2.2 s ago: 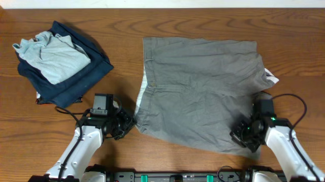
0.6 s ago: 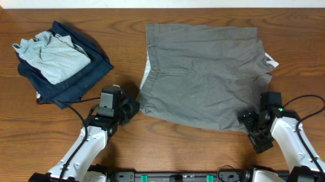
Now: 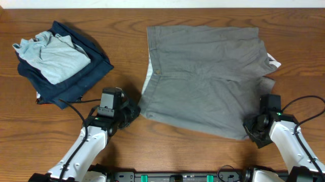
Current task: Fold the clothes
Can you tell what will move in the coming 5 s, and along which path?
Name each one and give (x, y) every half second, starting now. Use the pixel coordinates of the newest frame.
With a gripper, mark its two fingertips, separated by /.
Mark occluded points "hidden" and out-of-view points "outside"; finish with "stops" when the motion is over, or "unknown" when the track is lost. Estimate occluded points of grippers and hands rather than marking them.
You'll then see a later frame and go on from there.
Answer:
grey shorts: (206, 79) (204, 77) (203, 70) (205, 66) (201, 62) (199, 61) (201, 62) (203, 70) (187, 75) (175, 79) (179, 79)
robot's left gripper: (139, 109)/(139, 109) (136, 111)/(136, 111) (132, 79)/(133, 79) (136, 48)/(137, 48) (129, 50)/(139, 42) (135, 65)/(148, 56) (154, 65)/(155, 65) (149, 68)/(149, 67) (147, 59)/(148, 59) (147, 59)/(147, 59) (153, 59)/(154, 59)
robot's right gripper: (252, 136)/(252, 136) (269, 123)/(269, 123) (280, 68)/(280, 68) (265, 47)/(265, 47) (243, 42)/(262, 53) (238, 73)/(258, 83) (239, 77)/(260, 87) (238, 63)/(239, 63) (179, 86)/(179, 86) (167, 92)/(171, 91) (217, 89)/(221, 89)

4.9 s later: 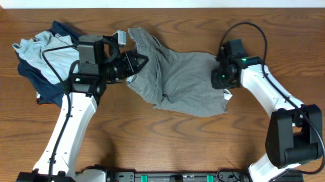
grey shorts: (176, 79) (191, 82) (193, 84) (194, 87) (199, 90) (211, 87) (213, 85) (213, 85) (213, 85) (190, 74) (97, 30)
robot's left gripper: (148, 59)/(148, 59) (190, 66)/(190, 65) (184, 54)/(190, 53) (167, 55)/(174, 53) (167, 91)/(172, 90) (170, 116)/(174, 115) (169, 63)/(186, 68) (182, 65)/(198, 73) (191, 77)/(203, 83) (180, 68)/(181, 69) (56, 24)/(57, 24)
robot's right gripper: (216, 85)/(220, 85) (215, 97)/(219, 96) (236, 88)/(244, 90) (210, 83)/(218, 83) (208, 113)/(216, 114) (235, 79)/(247, 82) (217, 80)/(231, 81) (217, 83)/(231, 84) (217, 84)/(231, 85) (226, 85)/(243, 87) (237, 80)/(255, 84)

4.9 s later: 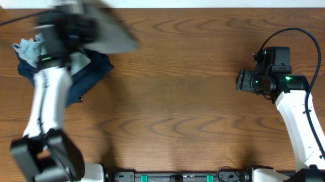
grey shorts: (101, 28) (84, 37) (68, 46) (56, 52) stops
robot's left gripper: (82, 19)/(83, 19) (32, 58)/(33, 57) (17, 72)/(29, 51) (80, 55)/(101, 45) (97, 98)/(123, 93) (87, 108)/(115, 105) (86, 119)/(114, 117) stops
robot's right gripper: (237, 80)/(255, 84) (237, 80)/(255, 83) (233, 80)/(259, 83) (228, 77)/(252, 78) (231, 93)/(255, 95) (240, 97)/(268, 98) (235, 127)/(262, 129) (236, 121)/(263, 121) (232, 101)/(262, 96) (228, 104)/(256, 98) (228, 104)/(256, 98)

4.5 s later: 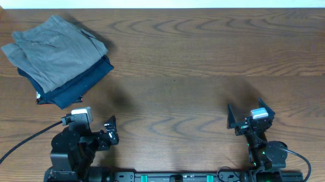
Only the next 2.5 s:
robot's left gripper: (86, 119)/(114, 117) (86, 119)/(114, 117) (86, 120)/(114, 118) (89, 110)/(116, 108) (88, 104)/(114, 101) (87, 104)/(113, 101)

